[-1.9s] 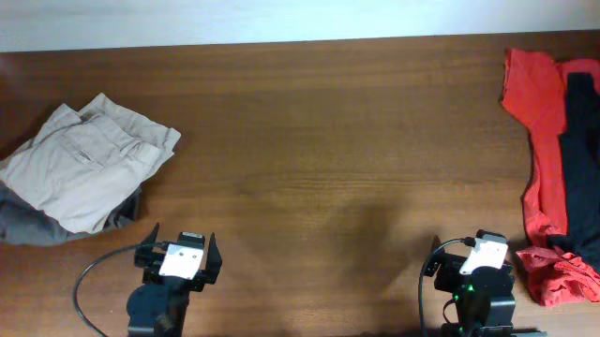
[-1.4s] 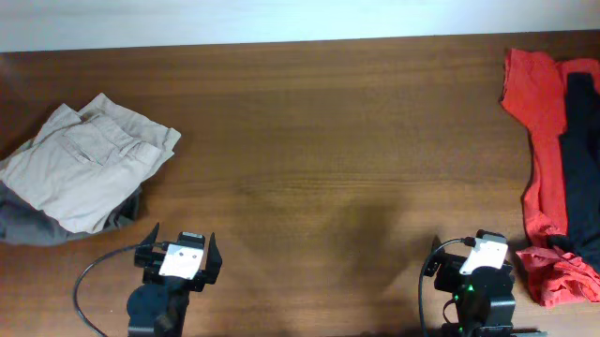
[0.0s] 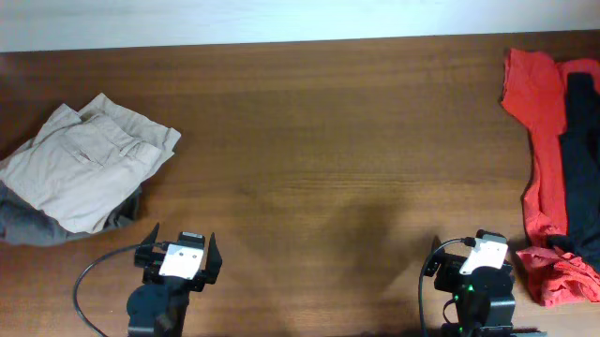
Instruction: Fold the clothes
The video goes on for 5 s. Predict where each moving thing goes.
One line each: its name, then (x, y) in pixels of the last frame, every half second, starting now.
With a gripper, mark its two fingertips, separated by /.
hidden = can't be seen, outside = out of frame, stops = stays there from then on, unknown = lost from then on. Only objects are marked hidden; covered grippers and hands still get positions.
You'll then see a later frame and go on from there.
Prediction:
robot's left gripper: (160, 225)/(210, 235) (159, 225)/(210, 235) (160, 225)/(210, 235) (160, 225)/(210, 235) (190, 209)/(240, 232) (190, 169)/(240, 192) (205, 133)/(250, 152) (210, 144)/(245, 159) (204, 146)/(249, 164) stops
robot's right gripper: (436, 239)/(483, 249) (437, 224)/(484, 233) (405, 220)/(442, 214) (414, 204)/(456, 202) (404, 193)/(446, 199) (402, 194)/(444, 199) (402, 196)/(444, 200) (403, 203)/(445, 207) (415, 213)/(461, 210) (416, 212)/(461, 216) (504, 153)/(549, 187)

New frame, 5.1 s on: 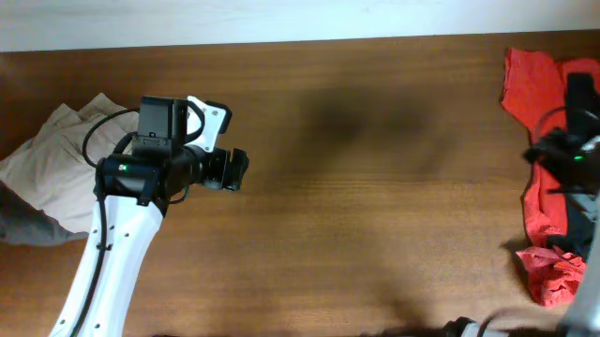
dark T-shirt: (583, 170) (583, 170) (583, 170) (583, 169) (585, 146) (474, 135) (415, 152) (390, 162) stops
robot's right gripper: (530, 154)/(570, 192) (583, 187)/outside (593, 205)/outside (588, 235)/(595, 247) outside (457, 101)/(457, 101) (385, 102)/(389, 102) (339, 141)/(366, 135) (372, 189)/(406, 192) (368, 201)/(397, 212) (383, 213)/(384, 213)

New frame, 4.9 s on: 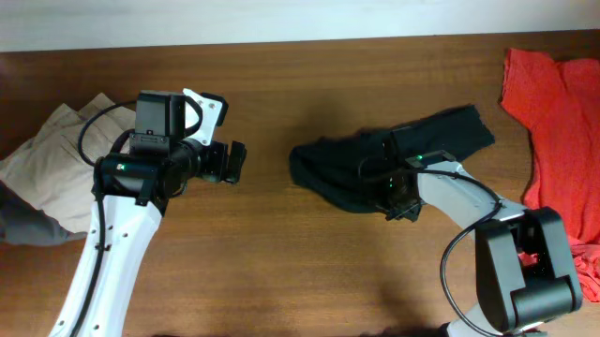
dark T-shirt: (388, 163) (388, 163) (388, 163) (389, 165) (388, 164) (373, 172) (350, 190) (345, 194) stops
robot's right gripper: (382, 210)/(383, 211) (379, 183)/(385, 184) (372, 201)/(400, 206) (383, 204)/(387, 204) (368, 189)/(369, 189) (290, 220)/(290, 220) (302, 214)/(329, 210) (367, 169)/(399, 177) (371, 184)/(376, 183) (370, 145)/(371, 145) (364, 190)/(382, 183)

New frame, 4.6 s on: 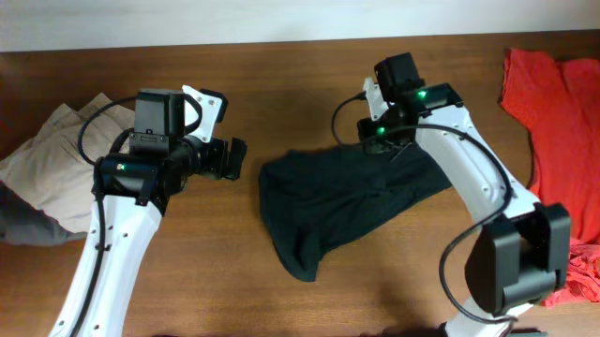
dark T-shirt: (345, 194) (345, 194) (345, 194) (343, 190) (338, 181) (337, 179) (337, 179) (337, 179) (345, 175) (357, 177) (370, 180)
robot's left gripper: (196, 136)/(244, 149) (196, 136)/(244, 149) (196, 137)/(244, 150) (196, 136)/(244, 149) (196, 137)/(244, 150) (211, 138)/(256, 153) (237, 156)/(277, 170) (242, 163)/(280, 175) (243, 166)/(281, 178) (243, 169)/(280, 181) (255, 168)/(283, 180)
robot's right gripper: (364, 148)/(376, 144) (364, 195)/(381, 187) (366, 191)/(371, 189) (343, 138)/(343, 138) (278, 100)/(293, 89) (376, 142)/(398, 142) (432, 171)/(452, 181) (430, 174)/(441, 181) (456, 157)/(456, 158) (486, 146)/(496, 151) (463, 152)/(487, 161)

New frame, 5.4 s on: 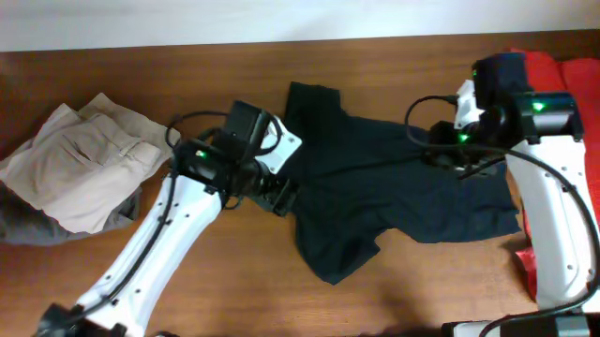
dark T-shirt: (380, 183) (380, 183) (363, 182) (328, 177) (321, 176) (321, 176) (321, 176) (319, 175) (315, 174) stops
robot's left gripper: (267, 172)/(299, 194) (273, 191)/(303, 207) (274, 189)/(274, 189) (198, 163)/(223, 165) (241, 182)/(258, 187) (252, 225)/(256, 226) (256, 238)/(256, 238) (244, 237)/(244, 237) (227, 238)/(227, 238) (194, 222)/(195, 222) (210, 189)/(216, 189)
robot's right gripper: (424, 157)/(449, 163) (421, 155)/(445, 160) (421, 155)/(445, 160) (420, 155)/(446, 161) (412, 187)/(440, 194) (410, 189)/(416, 191) (409, 195)/(409, 195) (414, 191)/(415, 191) (421, 168)/(422, 168) (426, 167)/(434, 171) (421, 211)/(444, 224)

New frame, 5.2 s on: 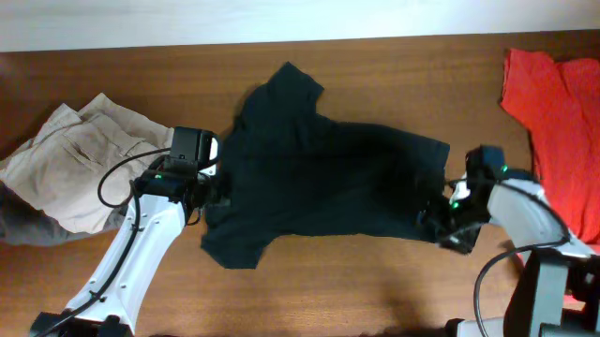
dark T-shirt: (312, 173) (317, 175) (325, 186) (325, 187) stops
robot's left gripper: (212, 188)/(218, 188) (213, 188)/(219, 188) (210, 186)/(224, 185) (232, 147)/(256, 154) (256, 160)/(265, 164) (252, 179)/(259, 181) (252, 178)/(259, 181) (251, 178)/(258, 181) (244, 168)/(263, 176) (254, 107)/(275, 116) (269, 126)/(277, 130)
robot's right gripper: (413, 227)/(439, 246) (421, 252)/(421, 252) (427, 285)/(427, 285) (415, 223)/(435, 240) (441, 180)/(449, 185) (432, 178)/(459, 196) (450, 176)/(453, 177) (473, 141)/(485, 149) (449, 153)/(468, 165) (410, 183)/(424, 190) (404, 196)/(411, 200)

